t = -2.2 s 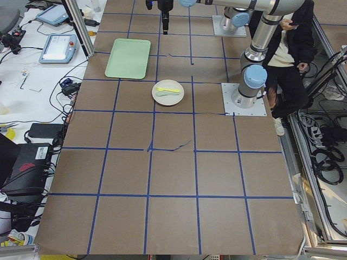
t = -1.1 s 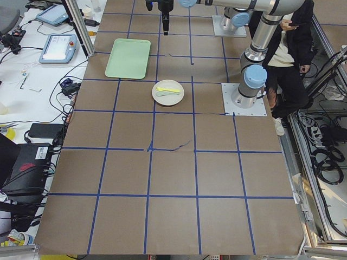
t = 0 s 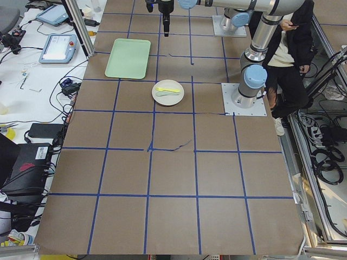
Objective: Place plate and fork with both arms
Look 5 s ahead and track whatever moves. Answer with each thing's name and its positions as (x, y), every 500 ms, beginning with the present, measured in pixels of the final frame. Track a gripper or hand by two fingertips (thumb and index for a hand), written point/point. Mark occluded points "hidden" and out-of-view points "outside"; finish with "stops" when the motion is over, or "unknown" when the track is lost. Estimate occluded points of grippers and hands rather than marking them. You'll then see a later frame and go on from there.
round cream plate: (168, 93) (168, 93) (168, 93) (168, 93) (168, 93) (168, 93) (155, 80) (141, 66) (129, 55) (127, 56) (126, 56)
robot's left gripper: (166, 37)/(166, 26) (166, 45)/(166, 35) (165, 83)/(165, 73) (171, 105)/(170, 96) (171, 109)/(171, 103) (170, 105)/(170, 104) (160, 90)/(160, 90) (142, 71)/(142, 70) (129, 64)/(129, 63) (126, 66)/(126, 65) (127, 66)/(128, 57)

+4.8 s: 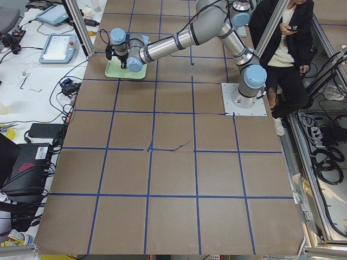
yellow fork: hidden hidden hidden (127, 55) (127, 55) (127, 55) (127, 55) (127, 55) (127, 55) (128, 52) (130, 48)
human hand on the left: (291, 28)/(296, 32) (292, 27)/(296, 32) (293, 27)/(296, 31) (293, 27)/(297, 31) (293, 28)/(297, 31) (293, 27)/(297, 31) (293, 27)/(297, 31) (293, 27)/(297, 31) (293, 27)/(297, 31) (297, 30)/(300, 35) (303, 36)/(305, 41)
human hand on the right: (300, 69)/(301, 72) (300, 69)/(301, 72) (300, 69)/(301, 72) (300, 69)/(301, 72) (300, 69)/(301, 72) (300, 69)/(301, 72) (300, 69)/(301, 72) (300, 69)/(301, 72) (300, 69)/(301, 72) (306, 59)/(307, 61) (316, 41)/(318, 43)
robot's left gripper: (126, 68)/(126, 62) (134, 58)/(135, 47) (156, 37)/(155, 27) (167, 37)/(166, 27) (166, 38)/(165, 28) stops
robot's right gripper: outside outside outside outside (136, 19)/(138, 11) (130, 45)/(133, 38) (129, 53)/(131, 47) (128, 55)/(130, 51) (129, 56)/(130, 53) stops

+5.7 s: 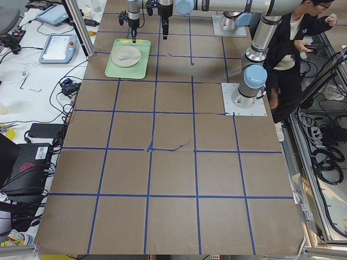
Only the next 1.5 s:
human hand on the left: (311, 44)/(313, 50) (318, 49)/(319, 56) (324, 55)/(325, 62) (331, 60)/(331, 68)
robot's right gripper: (134, 43)/(135, 41) (136, 46)/(136, 44) (138, 33)/(139, 26) (153, 6)/outside

